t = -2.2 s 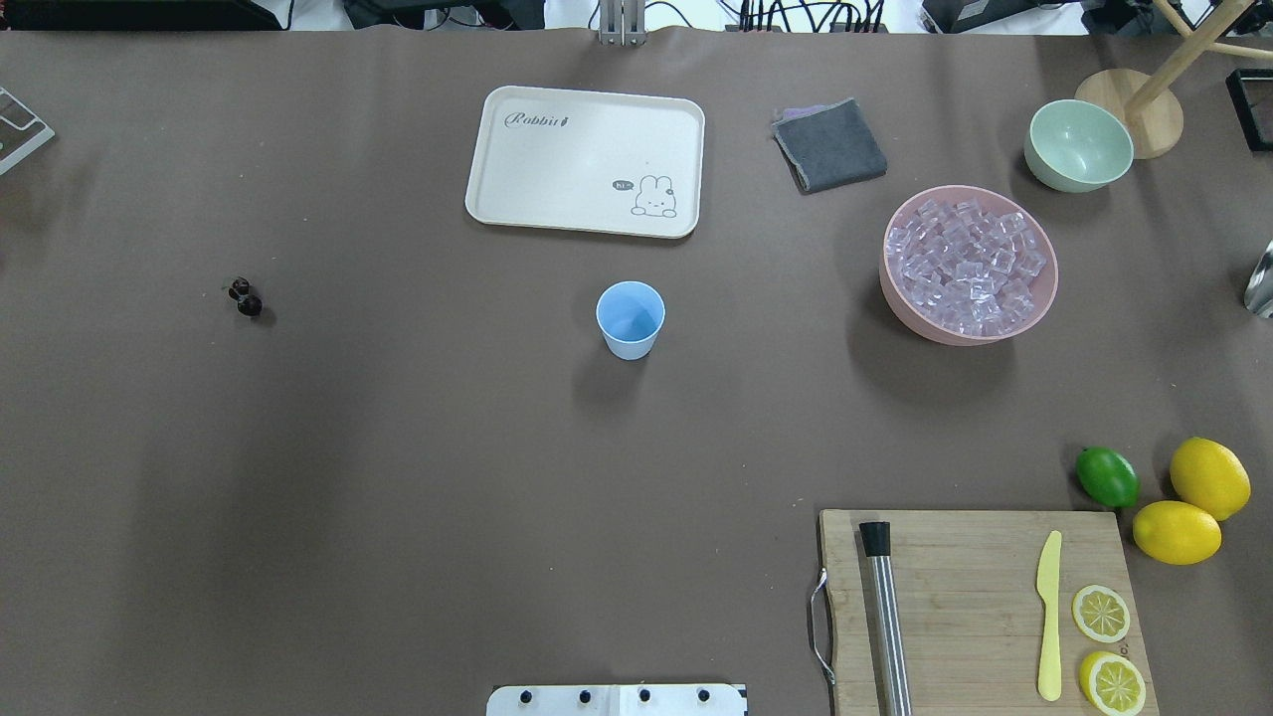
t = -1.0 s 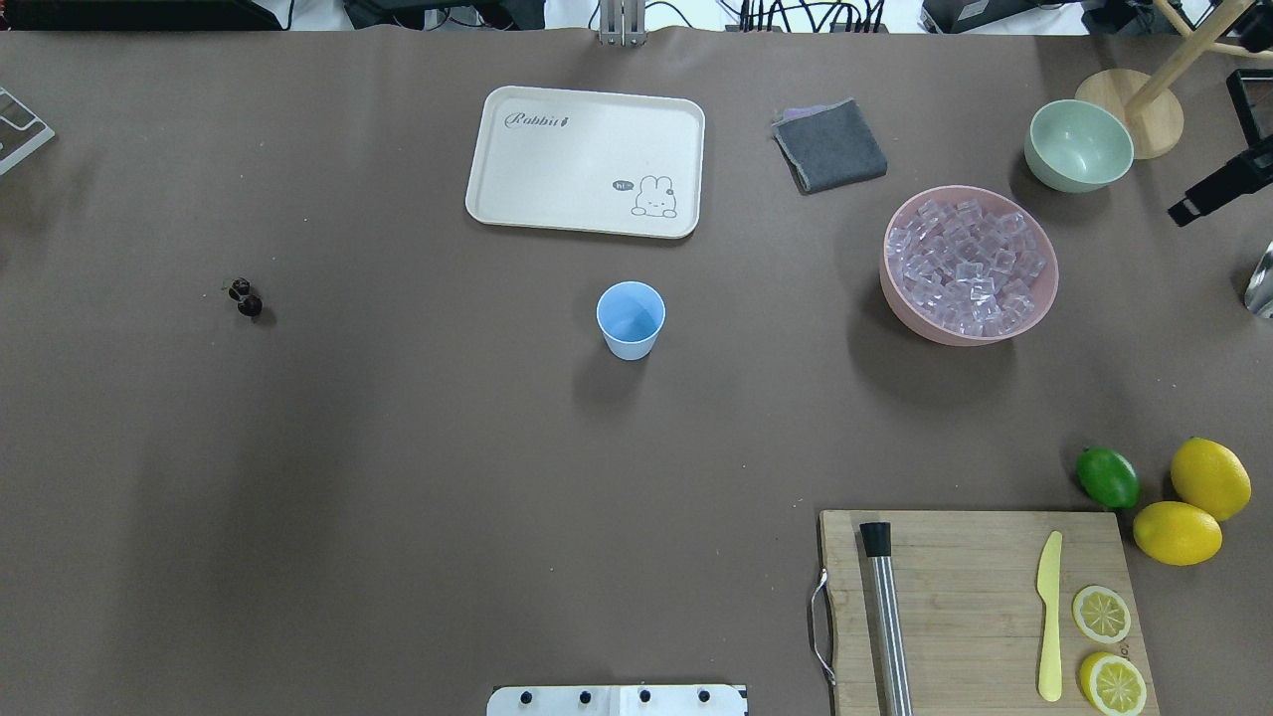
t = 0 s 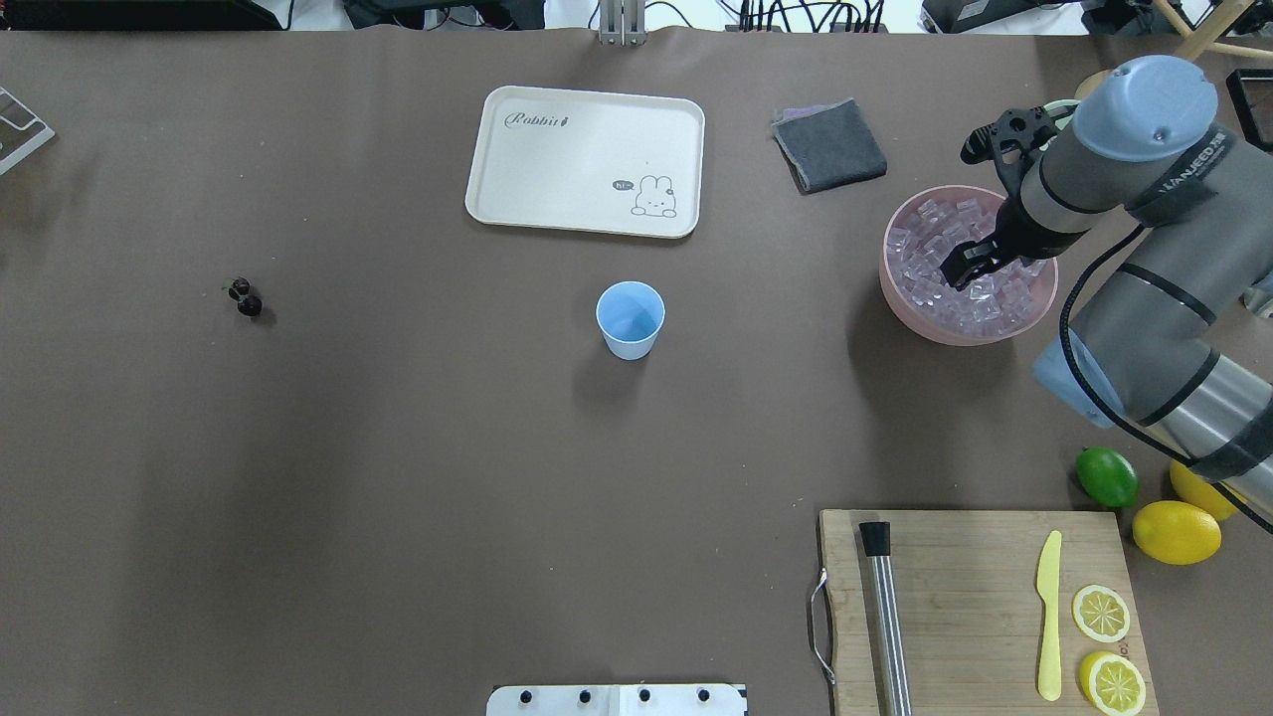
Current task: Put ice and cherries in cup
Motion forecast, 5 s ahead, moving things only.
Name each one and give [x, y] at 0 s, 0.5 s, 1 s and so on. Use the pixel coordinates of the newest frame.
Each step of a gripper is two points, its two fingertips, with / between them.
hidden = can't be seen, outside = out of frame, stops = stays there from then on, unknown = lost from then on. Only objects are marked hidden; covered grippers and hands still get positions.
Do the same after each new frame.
clear ice cube: [965, 286] [965, 286] [965, 286] [942, 261] [907, 221] hidden hidden [624, 278] [634, 307] [632, 314] [631, 320]
robot's right gripper: [958, 282]/[1021, 258] [951, 294]/[1005, 272] [961, 289]/[994, 275] [965, 277]/[985, 269] [882, 211]/[904, 204] [707, 220]/[730, 217] [619, 263]/[641, 261] [617, 274]/[639, 273] [623, 303]/[645, 302] [616, 314]/[638, 313] [606, 307]/[647, 304]

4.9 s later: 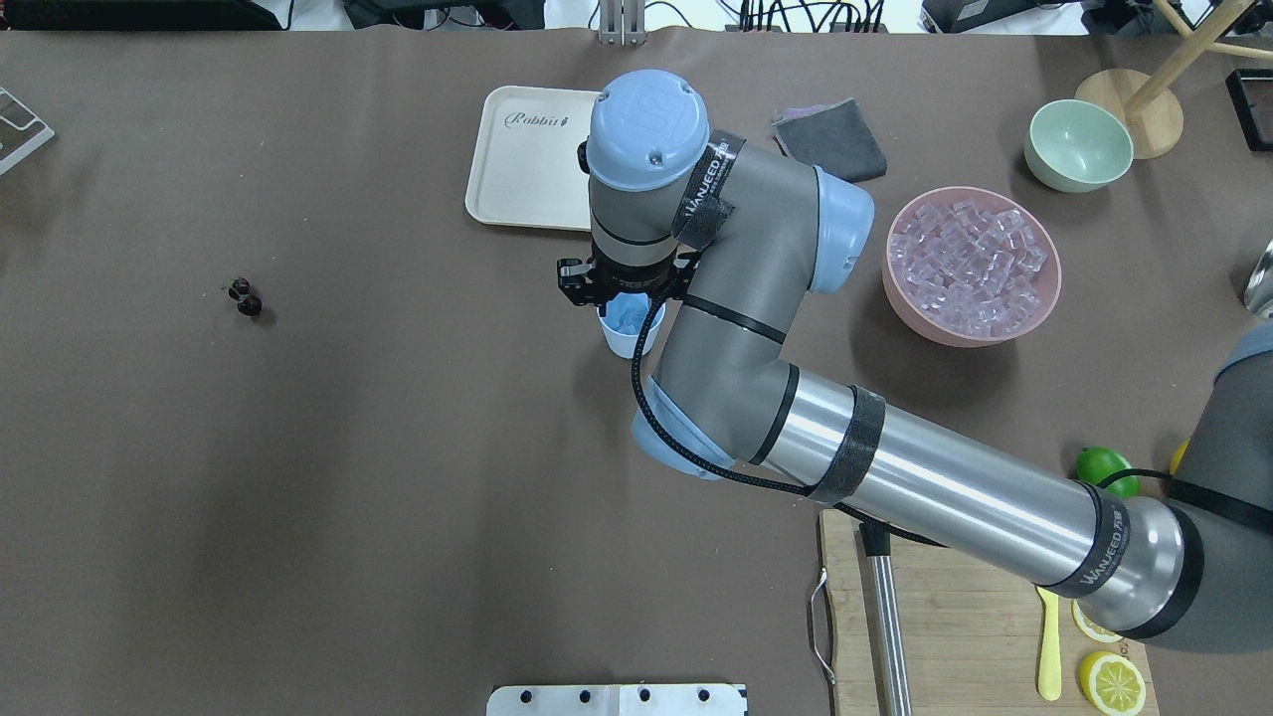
clear ice cube: [963, 320] [963, 320] [963, 320] [963, 320] [963, 320] [963, 320] [963, 320] [963, 320] [966, 313] [936, 277] [806, 250]
robot's right gripper: [606, 307]/[648, 305] [631, 285]/[695, 279] [883, 238]/[940, 222] [964, 264]/[1017, 241] [972, 293]/[1022, 270] [973, 308]/[1015, 288] [967, 319]/[1006, 299] [971, 319]/[1003, 303] [980, 312]/[1003, 300] [967, 271]/[988, 262] [792, 245]/[816, 240]

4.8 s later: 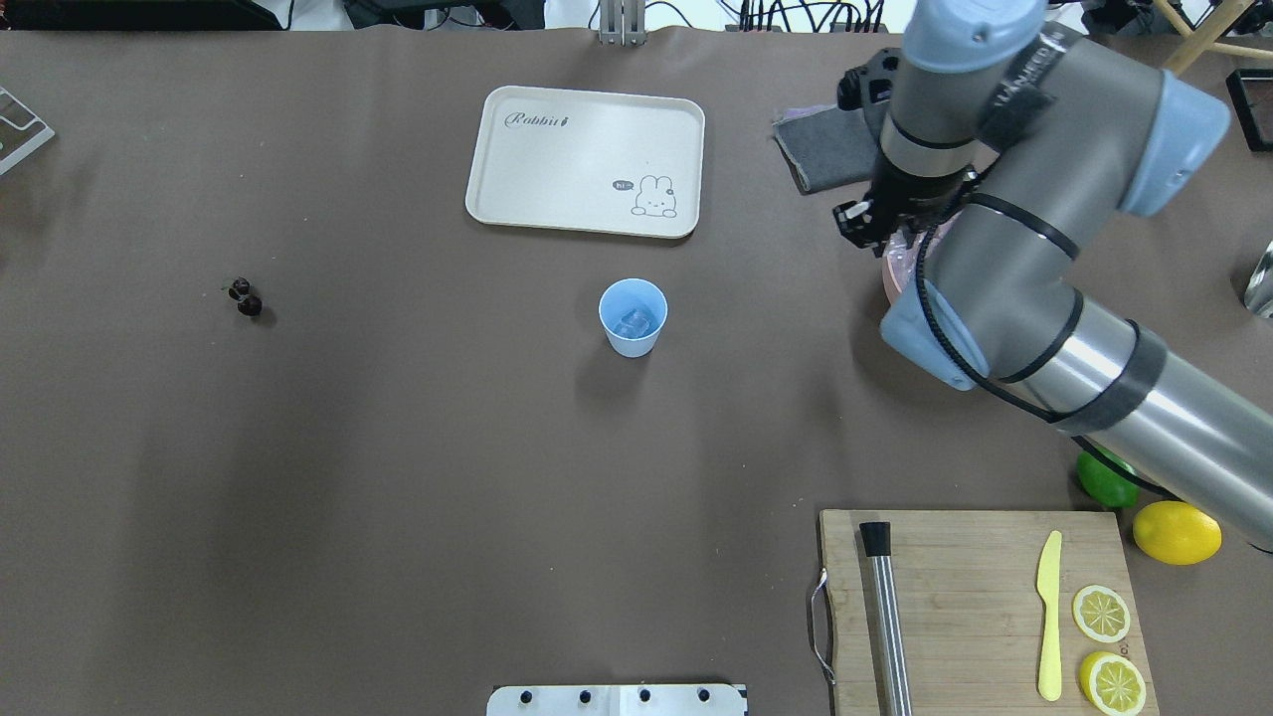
clear ice cube: [891, 245] [674, 257] [610, 274] [626, 290] [621, 319] stops
pair of dark cherries: [245, 298] [245, 298] [245, 298] [245, 298] [245, 298] [245, 298] [245, 298] [245, 298] [245, 298] [246, 301] [290, 269]
robot's left gripper: outside outside outside outside outside outside/[54, 196] [177, 248]/[246, 255] [203, 259]/[267, 266] [215, 277]/[260, 281] [235, 290]/[257, 292] [265, 264]/[280, 265]
robot's right gripper: [874, 249]/[897, 242] [666, 258]/[689, 256] [599, 275]/[622, 274] [614, 287]/[637, 286] [616, 279]/[695, 277] [862, 198]/[941, 186] [1223, 141]/outside outside outside stops

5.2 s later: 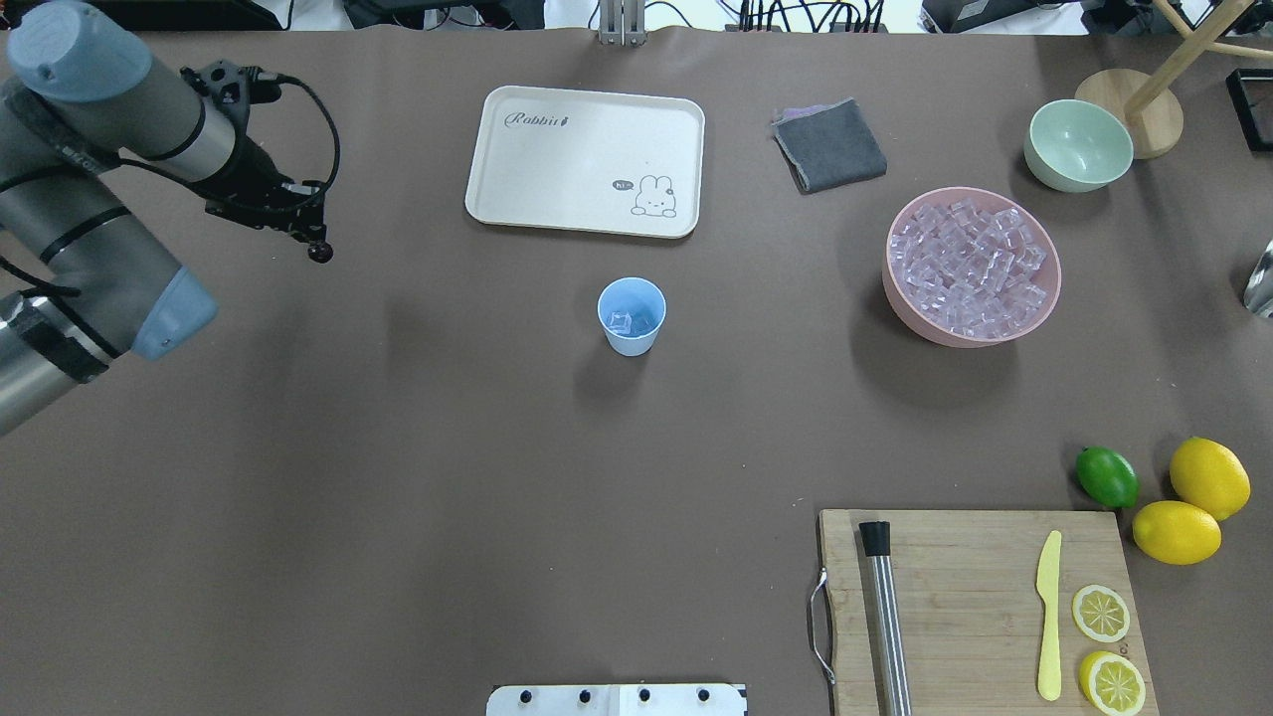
pair of dark cherries: [318, 247] [447, 223] [570, 248] [613, 300] [625, 317] [632, 319] stops
robot's left gripper: [306, 234]/[322, 233] [437, 212]/[455, 206] [548, 234]/[566, 226] [604, 293]/[623, 285] [581, 307]/[638, 282] [426, 265]/[500, 237] [111, 198]/[189, 182] outside outside outside outside

